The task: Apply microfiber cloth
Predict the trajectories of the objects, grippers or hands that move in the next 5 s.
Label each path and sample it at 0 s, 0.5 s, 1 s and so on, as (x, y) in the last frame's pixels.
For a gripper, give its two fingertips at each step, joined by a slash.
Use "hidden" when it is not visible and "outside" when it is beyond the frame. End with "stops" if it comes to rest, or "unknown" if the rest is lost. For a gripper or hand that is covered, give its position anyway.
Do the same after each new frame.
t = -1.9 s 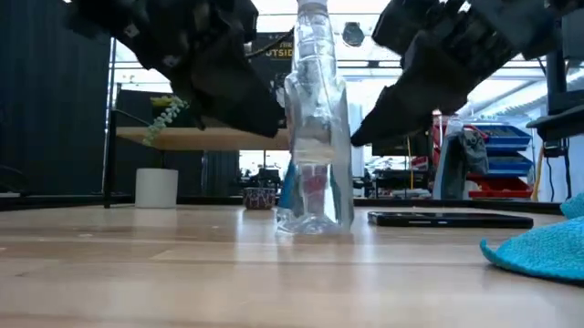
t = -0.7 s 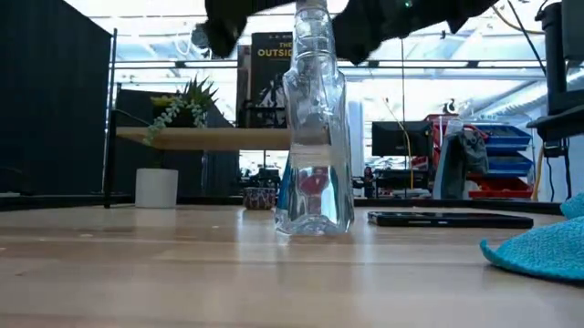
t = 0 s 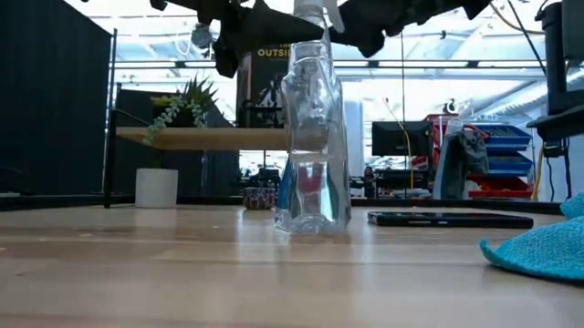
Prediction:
left gripper: (324, 34)/(315, 0) (324, 41)/(337, 5) (320, 25)/(325, 2) (315, 11)/(313, 0) (303, 26)/(307, 2) (282, 66)/(293, 42) (275, 97)/(288, 77) (270, 107)/(283, 90) (260, 114)/(270, 100) (248, 96)/(260, 81) (244, 78)/(259, 66)
right gripper: (321, 36)/(327, 13) (328, 17)/(338, 0) (333, 10)/(341, 0) (335, 5)/(341, 0) (345, 10)/(350, 4) (348, 78)/(350, 71) (340, 126)/(339, 117) (341, 132)/(339, 123) (350, 137)/(348, 131) (353, 127)/(351, 122) (360, 76)/(358, 70)

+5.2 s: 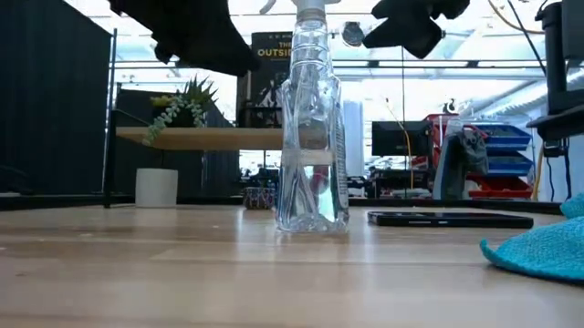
clear spray bottle: (311, 125) (311, 125) (310, 125) (306, 127) (293, 130) (300, 130) (300, 130) (302, 130) stops
left gripper: (245, 76)/(260, 67) (223, 31)/(230, 4) (259, 72)/(278, 36) (277, 109)/(298, 78) (245, 92)/(259, 55) (232, 88)/(240, 42) (232, 123)/(246, 108) (242, 76)/(252, 66) (251, 30)/(257, 25) (263, 3)/(265, 0) (279, 5)/(278, 0)
right gripper: (365, 46)/(363, 40) (365, 84)/(362, 79) (342, 133)/(341, 124) (342, 140)/(340, 130) (349, 144)/(348, 135) (370, 168)/(368, 162) (372, 158)/(368, 151) (368, 136)/(364, 130) (363, 115)/(359, 109) (364, 103)/(360, 97) (373, 104)/(369, 99)

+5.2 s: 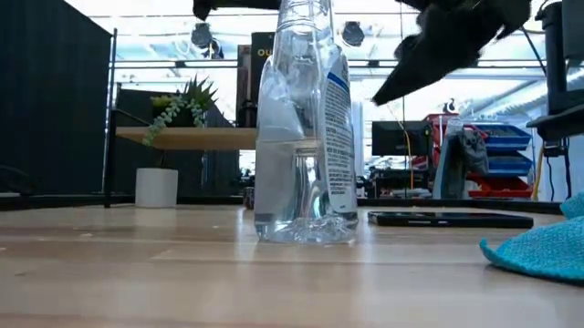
black smartphone: (450, 220) (450, 220) (450, 220) (452, 220) (457, 221) (463, 222) stops
left gripper: (285, 6)/(283, 0) (251, 31)/(260, 13) (241, 36)/(249, 19) stops
right gripper: (377, 105)/(372, 99) (429, 121)/(424, 116) (443, 172)/(428, 168) (452, 210)/(428, 206) (461, 213)/(431, 211) (479, 214)/(441, 212) (474, 214)/(443, 213) (475, 214)/(445, 213) (480, 216)/(447, 212) (482, 228)/(449, 221) (480, 231)/(451, 224)

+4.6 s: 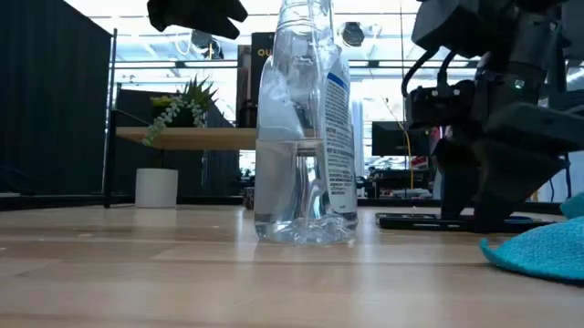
black smartphone: (464, 222) (465, 223) (472, 185) (425, 110) (367, 18) (349, 10) (330, 1) hidden (285, 1) (274, 6) (269, 10)
left gripper: (239, 35)/(247, 16) (239, 35)/(247, 16) (239, 35)/(247, 16) (244, 30)/(253, 9) (259, 23)/(270, 3) outside outside outside outside (283, 0)/(287, 0) (289, 6)/(293, 0)
right gripper: (482, 231)/(449, 223) (480, 231)/(452, 224) (481, 193)/(458, 185) (431, 123)/(434, 108) (372, 28)/(378, 22) (349, 15)/(354, 11) (327, 2)/(330, 0) (318, 0)/(323, 0) (311, 0)/(316, 0) outside (391, 3)/(394, 0)

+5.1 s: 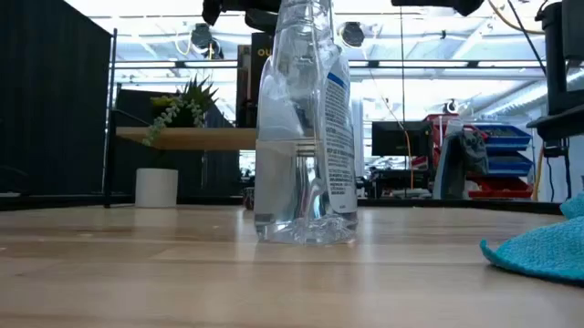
black smartphone: (268, 11) (268, 11) (268, 11) (271, 12) (283, 16) (291, 22) (298, 23) (288, 21) (274, 16) (240, 15) (210, 8)
left gripper: (290, 7)/(294, 0) (290, 6)/(294, 0) (290, 6)/(294, 0) (292, 8)/(296, 0) (303, 15)/(307, 1) (309, 22)/(315, 4) (315, 25)/(322, 7) (306, 20)/(311, 1) (290, 12)/(295, 0) (254, 11)/(260, 0) (220, 4)/(228, 0)
right gripper: (391, 3)/(394, 0) (360, 0)/(365, 0) (339, 2)/(343, 0) (320, 3)/(324, 0) (317, 1)/(321, 0) (316, 0)/(319, 0) outside outside outside (316, 3)/(319, 0) (312, 6)/(316, 0)

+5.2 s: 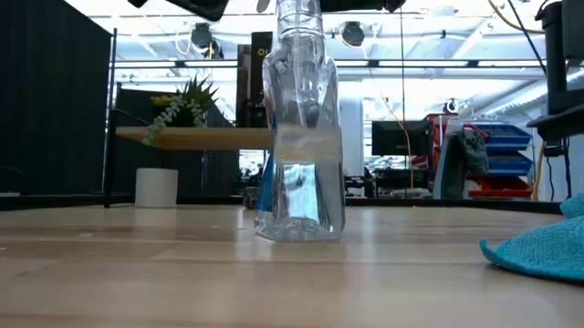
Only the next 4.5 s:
clear spray bottle: (300, 128) (300, 128) (300, 128) (297, 128) (291, 128) (287, 128) (285, 128) (285, 128) (285, 128) (266, 128)
black smartphone: (201, 4) (245, 0) (245, 1) hidden hidden hidden (239, 1) (242, 5) (257, 1) hidden
left gripper: (208, 0)/(217, 0) outside outside outside outside outside outside (246, 0)/(254, 0) outside outside
right gripper: (310, 8)/(314, 0) (308, 3)/(312, 0) (312, 0)/(316, 0) (290, 2)/(294, 0) (285, 0)/(291, 0) (285, 1)/(290, 0) (278, 7)/(282, 0) (275, 5)/(279, 0) (272, 5)/(277, 0) (257, 9)/(263, 0)

